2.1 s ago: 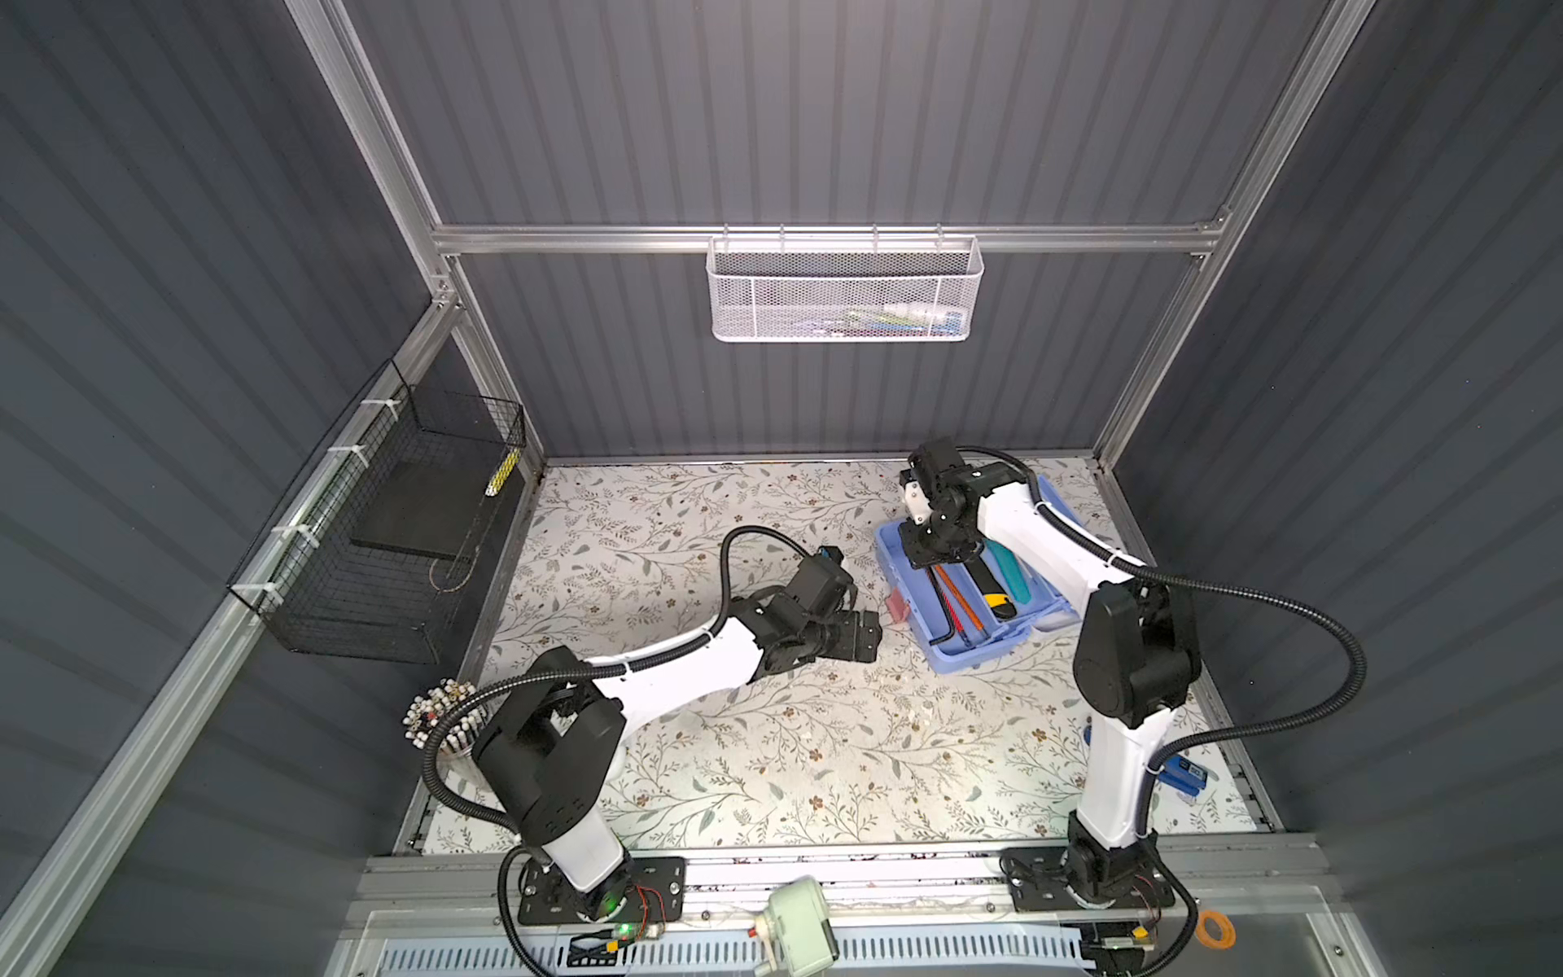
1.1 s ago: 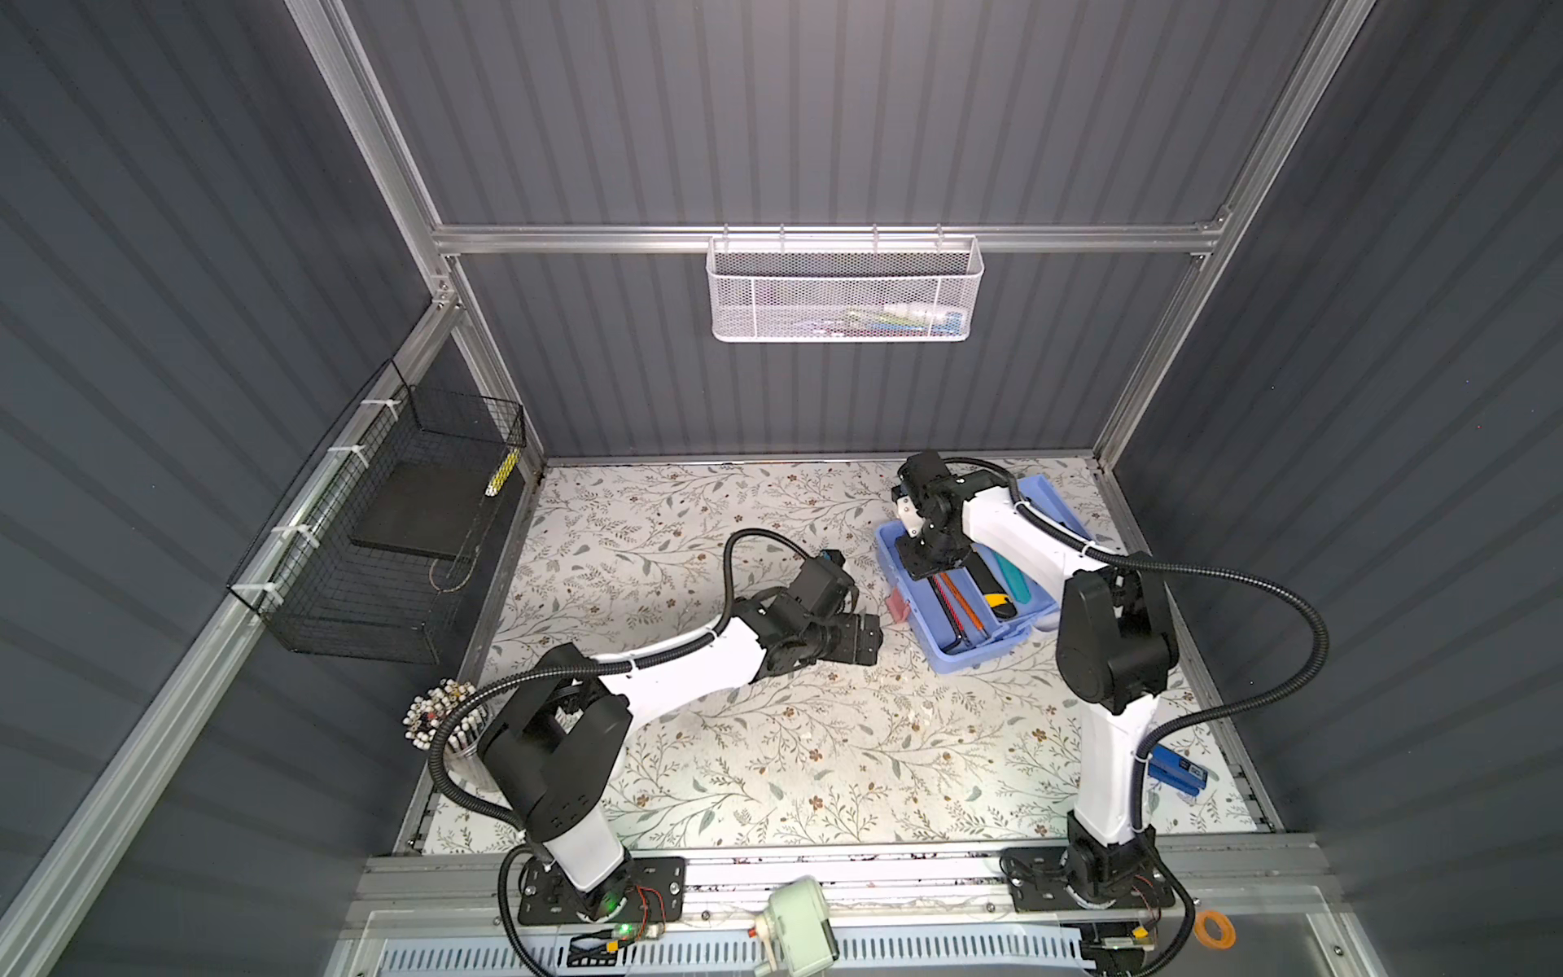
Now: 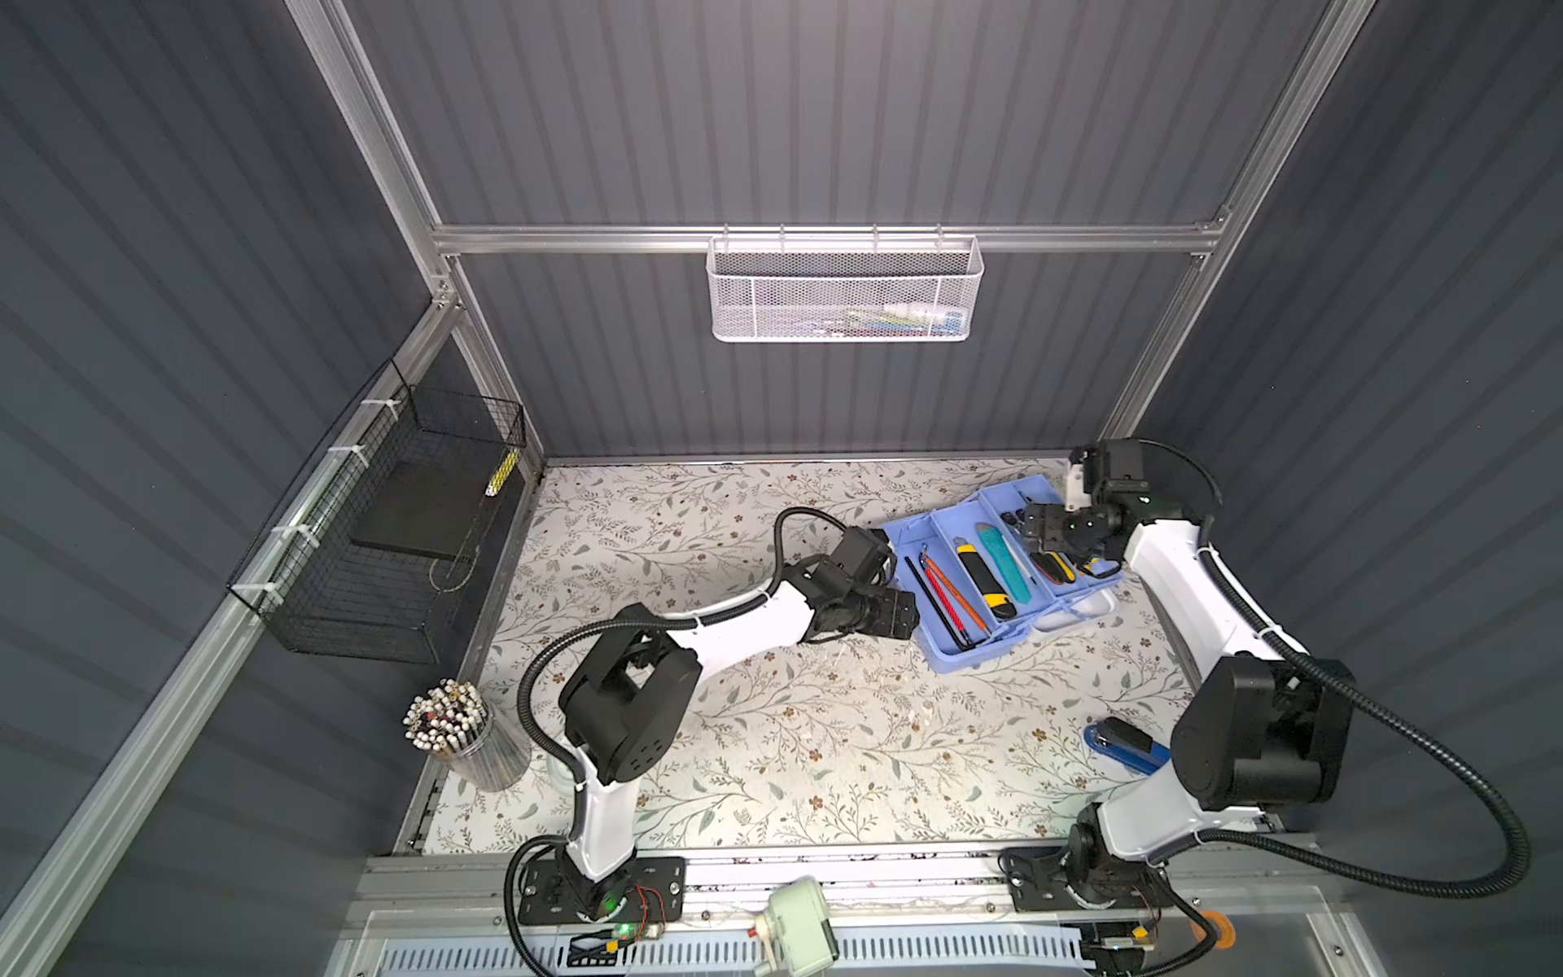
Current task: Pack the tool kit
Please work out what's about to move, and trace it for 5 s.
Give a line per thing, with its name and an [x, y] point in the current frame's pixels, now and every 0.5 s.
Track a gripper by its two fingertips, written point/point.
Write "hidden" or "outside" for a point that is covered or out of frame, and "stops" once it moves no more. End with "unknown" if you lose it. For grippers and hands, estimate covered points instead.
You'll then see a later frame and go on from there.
blue tool box with white lid and pink handle: [996, 574] [1001, 574] [995, 575] [972, 577] [950, 580] [932, 582] stops
black hex key: [938, 606] [943, 606] [936, 605] [910, 603] [884, 600] [864, 599] stops
robot's left gripper: [872, 613]/[917, 619] [892, 618]/[933, 623] [895, 622]/[932, 626] [880, 620]/[915, 623] [856, 621]/[882, 623] [831, 634]/[852, 636] [823, 624]/[851, 626] [828, 628]/[846, 629] stops
robot's right gripper: [1026, 532]/[1087, 536] [1072, 527]/[1129, 542] [1045, 530]/[1090, 546] [1024, 548]/[1062, 563] [995, 560]/[1032, 574] [972, 569]/[1012, 582] [979, 565]/[1021, 578] [978, 573]/[1016, 589] [977, 569]/[1011, 585] [957, 565]/[994, 577] [939, 552]/[982, 560]

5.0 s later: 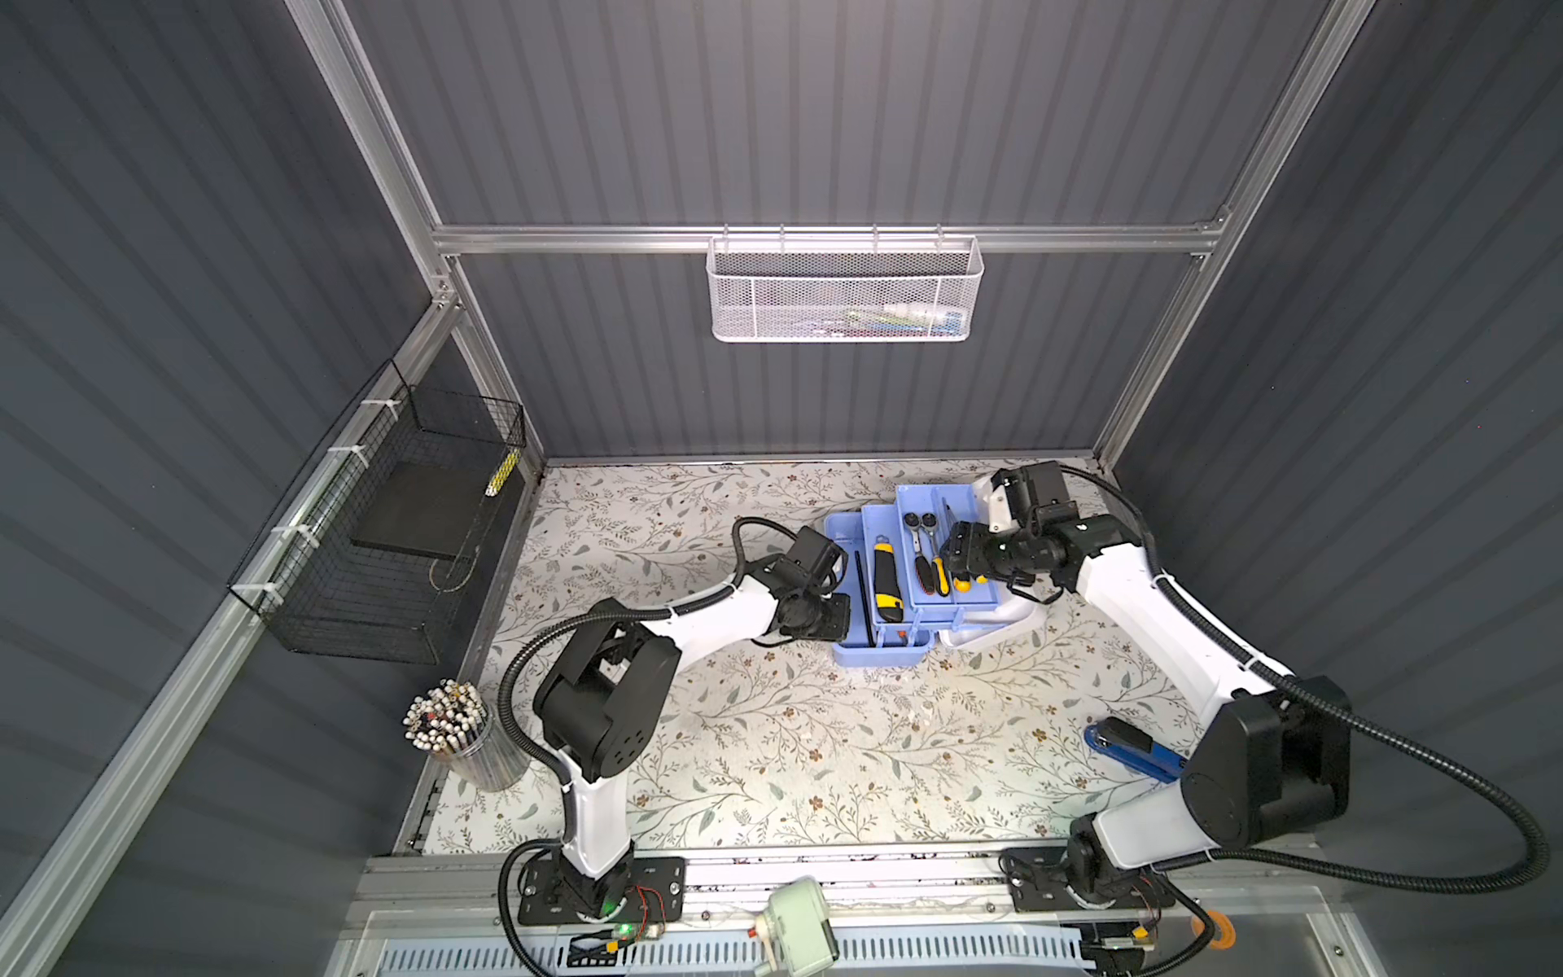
robot's left gripper: [835, 627]/[849, 628] [836, 623]/[853, 624] [836, 583]/[861, 584] [853, 582]/[871, 584] [855, 581]/[868, 582] [857, 580]/[868, 581] [857, 580]/[868, 581] [857, 580]/[868, 581] [857, 580]/[868, 581] [853, 581]/[867, 583] [800, 589]/[831, 593]
robot's right gripper: [941, 552]/[983, 561] [924, 554]/[968, 560] [923, 554]/[968, 559] [921, 555]/[967, 559] [918, 556]/[965, 560] [914, 545]/[964, 548] [910, 518]/[967, 520] [992, 523]/[1050, 537] [975, 536]/[1024, 555] [947, 539]/[991, 556] [904, 529]/[949, 540]

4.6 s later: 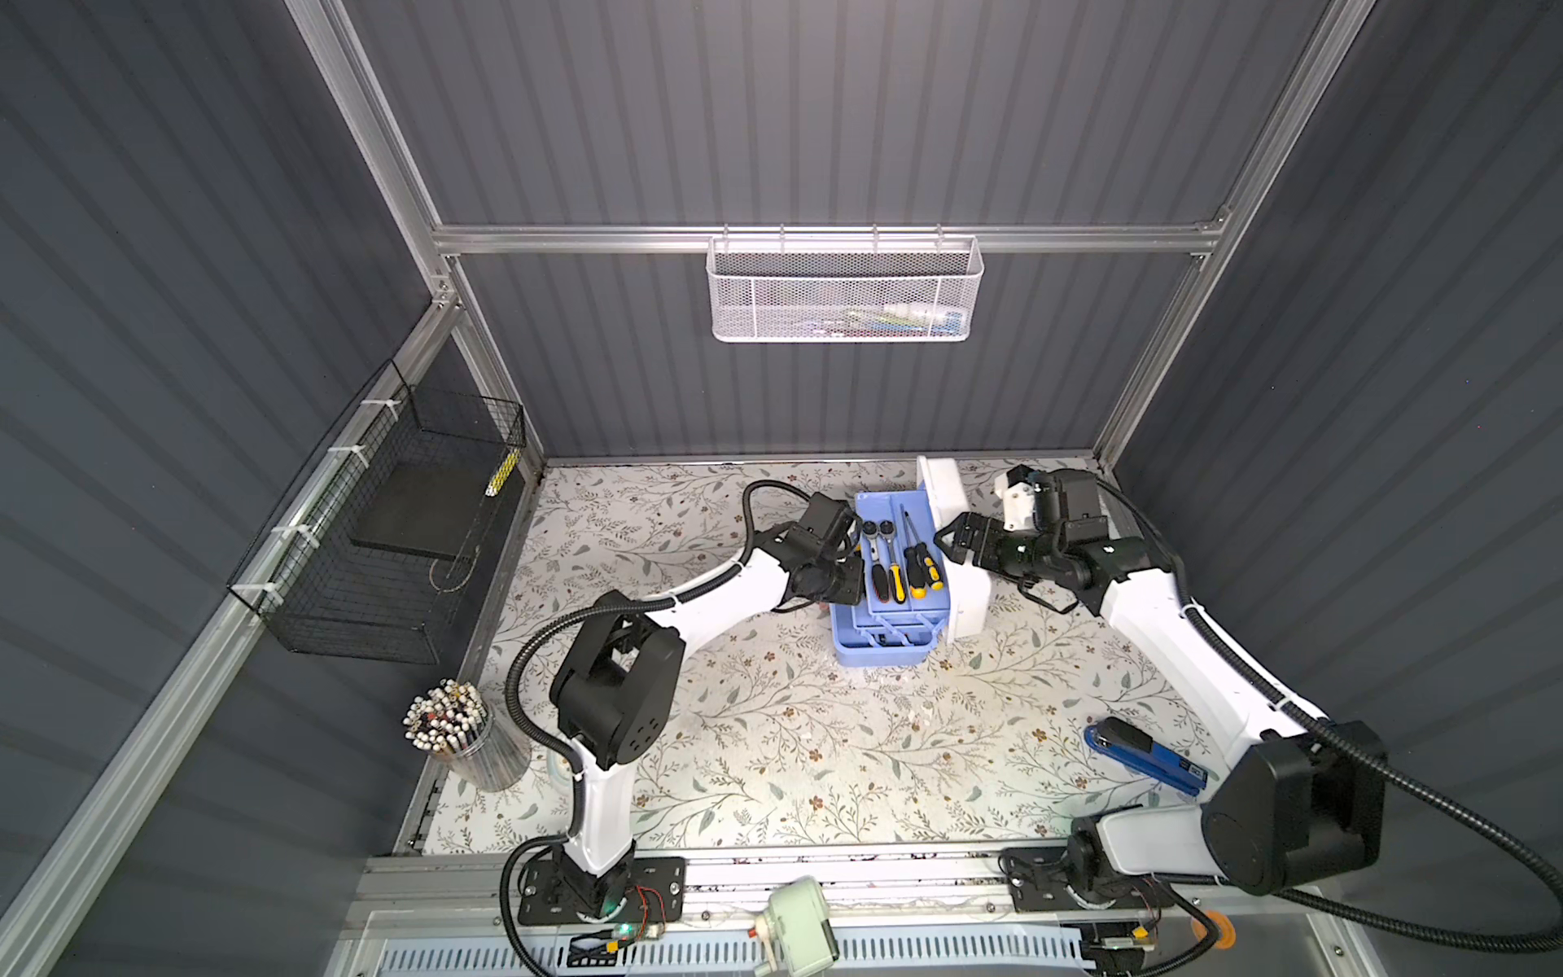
robot's left gripper: [842, 584]/[863, 586] [793, 593]/[824, 597] [800, 609]/[828, 614] [830, 614]/[857, 621] [837, 622]/[865, 631] [804, 632]/[838, 645] [803, 623]/[842, 640] [817, 611]/[859, 635] [822, 605]/[864, 628] [810, 591]/[855, 610] [798, 576]/[845, 593]
robot's right gripper: [937, 538]/[981, 554] [909, 527]/[956, 539] [912, 541]/[962, 552] [914, 548]/[963, 560] [896, 542]/[942, 551] [855, 568]/[900, 571] [866, 556]/[916, 559] [905, 566]/[959, 569] [911, 566]/[965, 569] [912, 580]/[966, 582] [912, 579]/[966, 581]

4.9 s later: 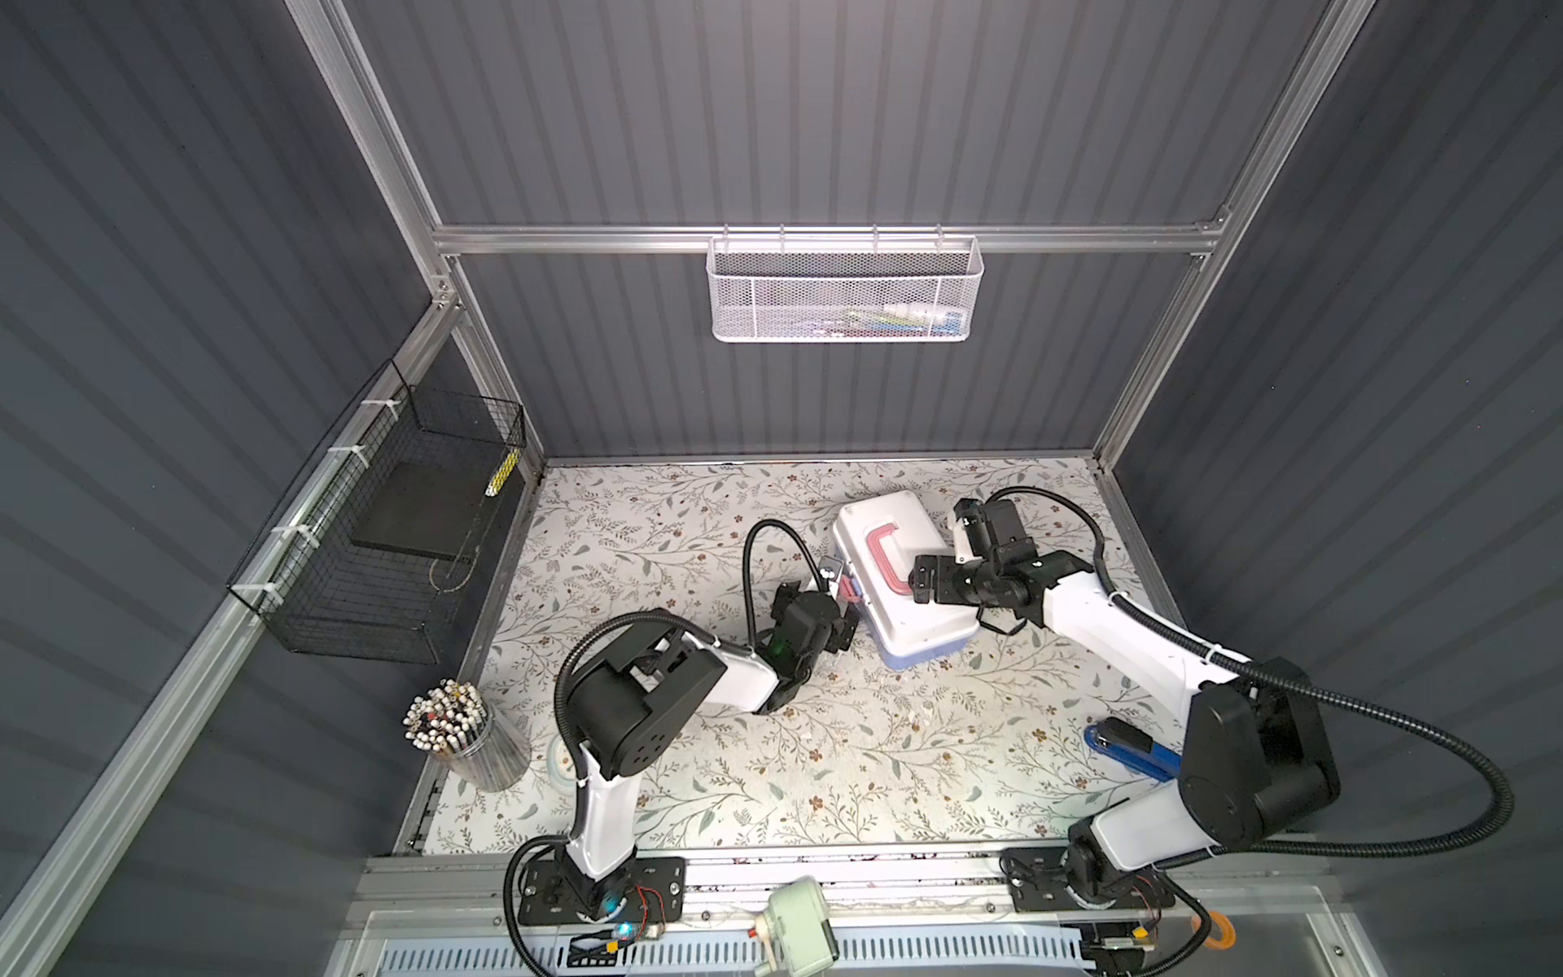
robot's left gripper: [800, 583]/[846, 600] [794, 574]/[840, 593] [798, 559]/[845, 578] [799, 550]/[847, 570] [801, 552]/[848, 572] [807, 555]/[853, 577] [811, 555]/[857, 576] [811, 567]/[858, 586] [799, 546]/[854, 567] [808, 609]/[839, 632] [826, 610]/[854, 632]
robot's right gripper: [911, 579]/[966, 581] [912, 580]/[966, 582] [912, 580]/[966, 582] [913, 578]/[967, 578] [907, 566]/[959, 559] [905, 568]/[944, 550] [906, 568]/[942, 549] [903, 568]/[932, 541] stops

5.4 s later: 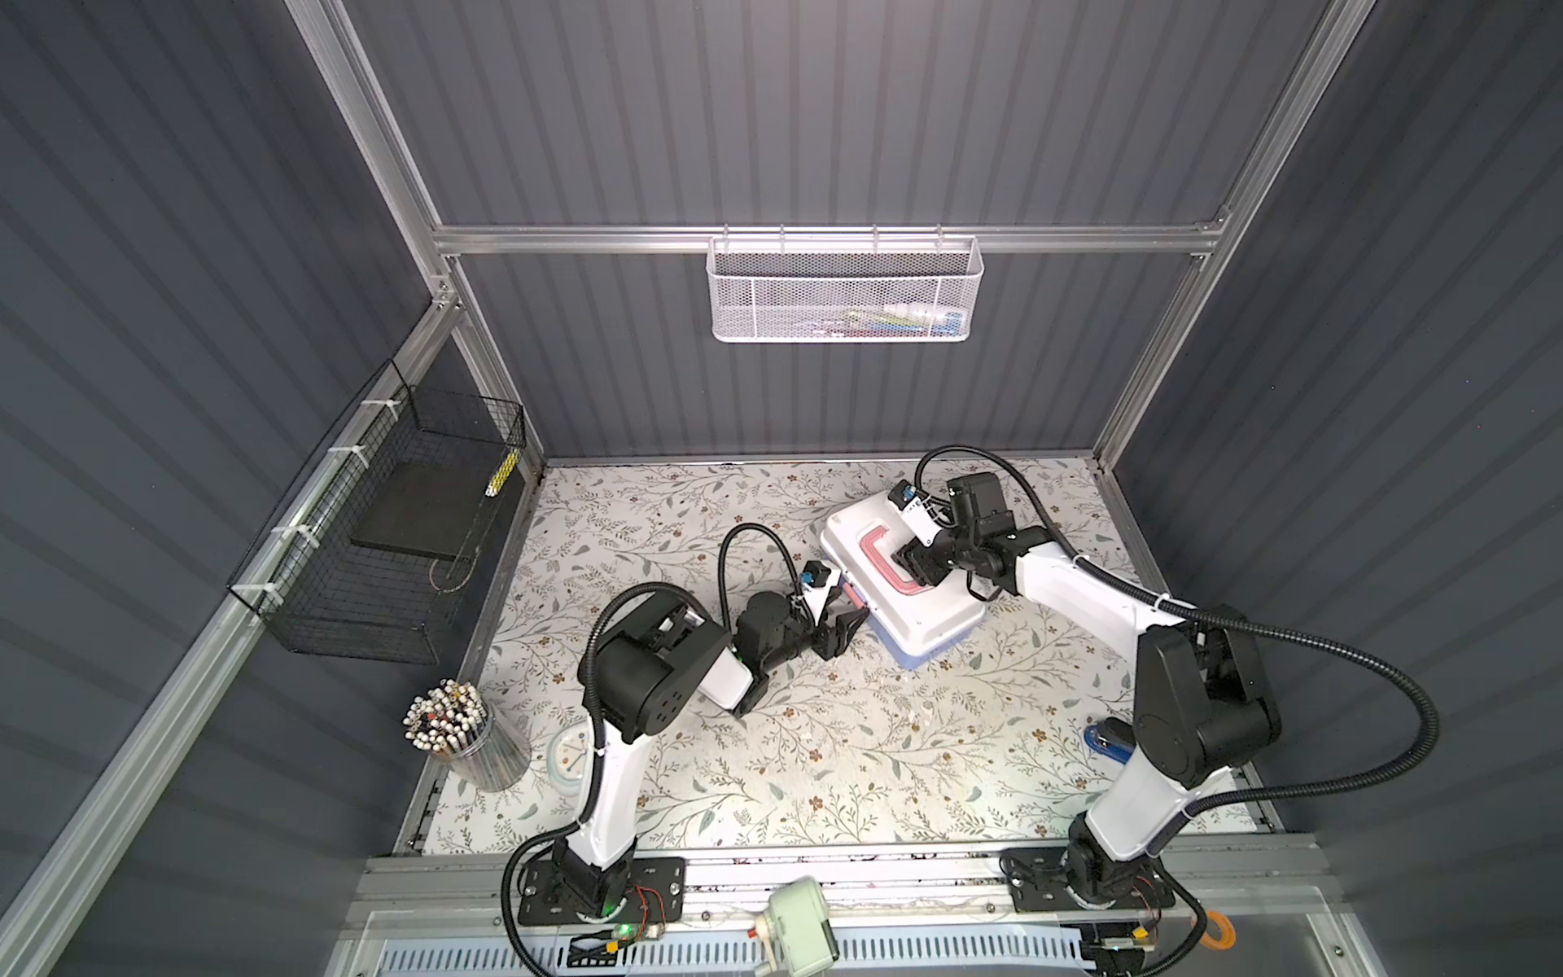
robot's left gripper: [843, 591]/[867, 611] [836, 608]/[861, 629] [832, 610]/[857, 631] [831, 611]/[857, 632] [832, 610]/[857, 631] [832, 619]/[856, 640] [832, 623]/[856, 645] [837, 621]/[864, 645] stops

